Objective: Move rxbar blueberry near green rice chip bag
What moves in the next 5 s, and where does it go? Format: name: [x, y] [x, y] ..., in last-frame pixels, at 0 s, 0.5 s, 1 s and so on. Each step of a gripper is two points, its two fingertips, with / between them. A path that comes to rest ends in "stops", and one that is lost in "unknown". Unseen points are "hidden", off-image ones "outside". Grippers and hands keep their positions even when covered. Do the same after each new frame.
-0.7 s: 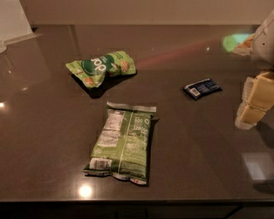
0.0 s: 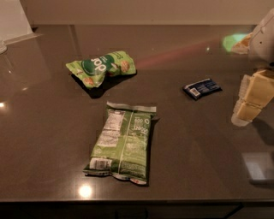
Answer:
robot gripper with yellow fingers: [238, 122]/[232, 50] [227, 112]/[225, 50] [217, 101]/[218, 50] [210, 98]/[213, 52] [206, 99]/[209, 56] [204, 104]/[206, 62] [202, 104]/[204, 67] [201, 101]/[202, 73] [201, 95]/[201, 78] [201, 90]/[200, 81] [199, 84]/[197, 81]

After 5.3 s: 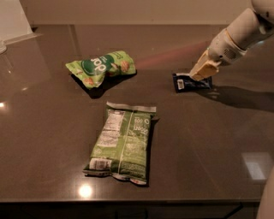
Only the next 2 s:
dark blue rxbar blueberry bar: [192, 82] [177, 72] [161, 65] [150, 63] [143, 64]
robot gripper with yellow fingers: [193, 78]/[191, 75] [178, 68]/[176, 65] [162, 61]/[160, 57] [150, 59]/[148, 56] [143, 60]/[141, 56]

